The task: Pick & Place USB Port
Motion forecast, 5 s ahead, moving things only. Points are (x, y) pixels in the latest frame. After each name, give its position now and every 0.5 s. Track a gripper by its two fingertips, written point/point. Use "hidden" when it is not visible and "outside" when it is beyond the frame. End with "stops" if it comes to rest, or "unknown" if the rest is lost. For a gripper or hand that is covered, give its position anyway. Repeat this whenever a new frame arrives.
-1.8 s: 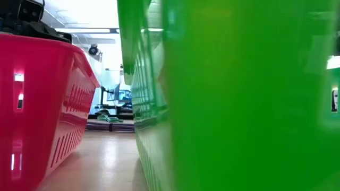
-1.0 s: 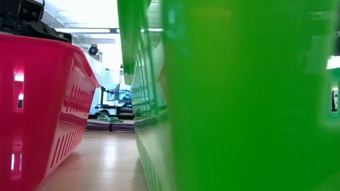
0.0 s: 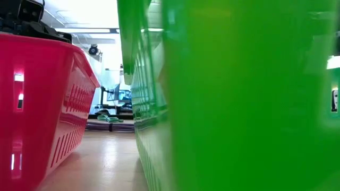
left gripper: (69, 40)/(72, 36) (69, 40)/(73, 39) (74, 39)/(78, 42) (79, 32)/(87, 40) (79, 23)/(88, 34) (79, 19)/(88, 31) (79, 15)/(88, 27) (79, 11)/(89, 24) (90, 2)/(100, 13) outside outside

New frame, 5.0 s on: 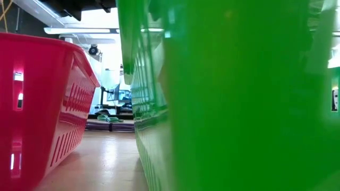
left gripper: outside outside outside outside outside (21, 21)/(32, 21) (30, 49)/(43, 45) (36, 57)/(49, 54) (42, 66)/(55, 63) (45, 72)/(58, 69) outside

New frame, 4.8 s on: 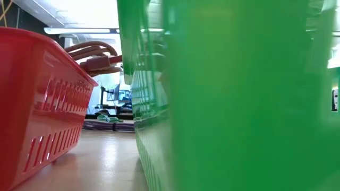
pink coiled USB cable: hidden hidden (45, 15) (59, 39) (69, 56) stops

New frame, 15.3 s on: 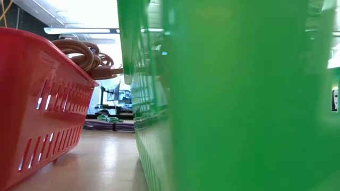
purple bundled USB cable: (112, 126) (112, 126) (112, 126) (112, 126) (112, 126) (112, 126) (112, 126) (112, 126) (112, 126) (112, 126) (102, 76)
left gripper: outside outside outside outside outside outside outside (107, 74)/(120, 77) (103, 113)/(116, 112) (101, 129)/(111, 126) (96, 79)/(104, 78)

